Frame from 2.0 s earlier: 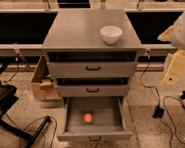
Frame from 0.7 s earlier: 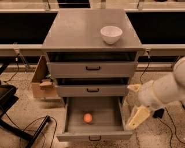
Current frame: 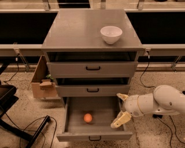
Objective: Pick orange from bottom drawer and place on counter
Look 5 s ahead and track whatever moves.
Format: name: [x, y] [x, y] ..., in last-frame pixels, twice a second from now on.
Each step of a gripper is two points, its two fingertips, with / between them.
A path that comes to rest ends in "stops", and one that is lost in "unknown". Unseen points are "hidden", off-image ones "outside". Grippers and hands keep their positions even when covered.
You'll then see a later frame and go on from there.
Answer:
robot gripper with yellow fingers: [117, 95]/[112, 127] [114, 94]/[108, 125] [105, 94]/[98, 122] [101, 96]/[94, 122] [99, 99]/[92, 122] [97, 99]/[90, 121] [94, 99]/[89, 120] [94, 102]/[89, 123] [93, 104]/[88, 124] [91, 106]/[87, 125] [89, 108]/[86, 127]

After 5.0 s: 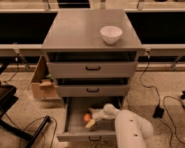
orange: [88, 118] [87, 119] [89, 116] [91, 113] [95, 113] [100, 113] [103, 110] [101, 108] [98, 99] [95, 85] [91, 65]
robot gripper with yellow fingers: [89, 108]/[86, 127] [87, 113]/[85, 126] [87, 111]/[85, 122] [89, 107]/[87, 118] [94, 108]/[91, 118] [98, 108]/[95, 118] [100, 105]/[99, 115] [99, 103]/[97, 113] [96, 94]/[94, 103] [93, 80]/[89, 89] [89, 60]/[84, 69]

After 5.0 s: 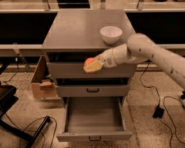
orange: [91, 65] [90, 55] [88, 44] [85, 33] [81, 21] [77, 12] [74, 11] [75, 21] [72, 29] [71, 31] [71, 31]
robot gripper with yellow fingers: [89, 60]/[84, 69] [87, 50]/[82, 58] [85, 40]/[80, 47] [82, 29]/[77, 35] [77, 16]/[72, 21] [74, 9]/[68, 13] [71, 8]/[66, 12] [73, 17]/[67, 23] [70, 25]/[64, 30] [69, 26]/[63, 32] [69, 26]/[63, 32]

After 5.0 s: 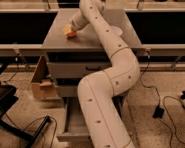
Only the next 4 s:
robot gripper with yellow fingers: [69, 26]/[63, 32] [69, 26]/[63, 33] [69, 20]/[57, 36] [69, 20]/[57, 35] [71, 15]/[60, 30] [75, 7]/[64, 21] [79, 0]/[68, 12] [83, 0]/[72, 12] [86, 0]/[75, 11]

